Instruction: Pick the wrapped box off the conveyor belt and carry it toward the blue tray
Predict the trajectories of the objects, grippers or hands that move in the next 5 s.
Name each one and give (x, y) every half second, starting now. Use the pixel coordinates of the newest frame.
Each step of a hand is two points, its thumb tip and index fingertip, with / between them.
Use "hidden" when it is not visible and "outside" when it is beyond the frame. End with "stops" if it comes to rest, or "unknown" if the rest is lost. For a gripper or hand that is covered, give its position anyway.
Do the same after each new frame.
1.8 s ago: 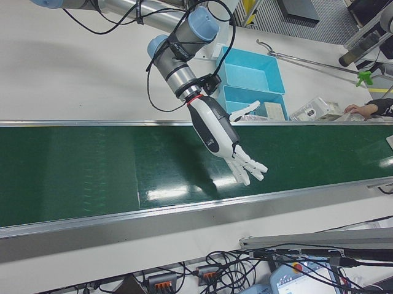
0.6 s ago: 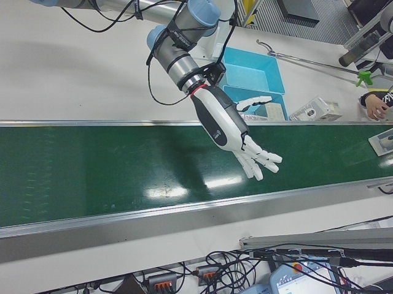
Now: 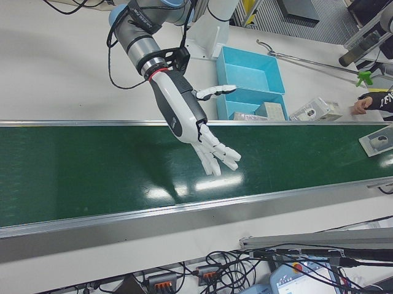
plastic-wrapped white box: (381, 140) (376, 139) (369, 139) (361, 139) (353, 139) (344, 140) (334, 140) (323, 140) (313, 141) (302, 141) (289, 141)
white five-fingered robot hand: (235, 88)/(240, 157) (233, 91)/(239, 157) (248, 95)/(257, 157) (251, 99)/(261, 160) (244, 103)/(251, 166) (239, 106)/(245, 171) (239, 108)/(246, 171) (238, 110)/(247, 172) (238, 111)/(247, 173) stops

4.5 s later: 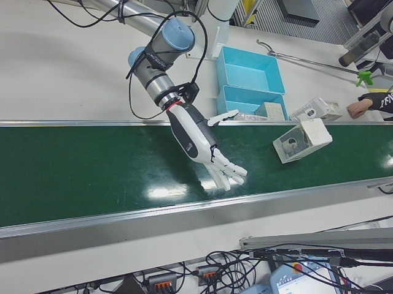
plastic-wrapped white box: (303, 141) (290, 141) (276, 141) (263, 141) (249, 141) (251, 134) (271, 118) (291, 103) (300, 87) (309, 78) (321, 77)
white five-fingered robot hand: (238, 111)/(246, 173) (236, 111)/(245, 174) (234, 111)/(243, 174) (234, 113)/(242, 175) (234, 115)/(241, 175) (241, 112)/(251, 166) (255, 103)/(274, 144) (270, 94)/(298, 121) (279, 81)/(308, 106) (289, 74)/(317, 97) (300, 74)/(329, 93)

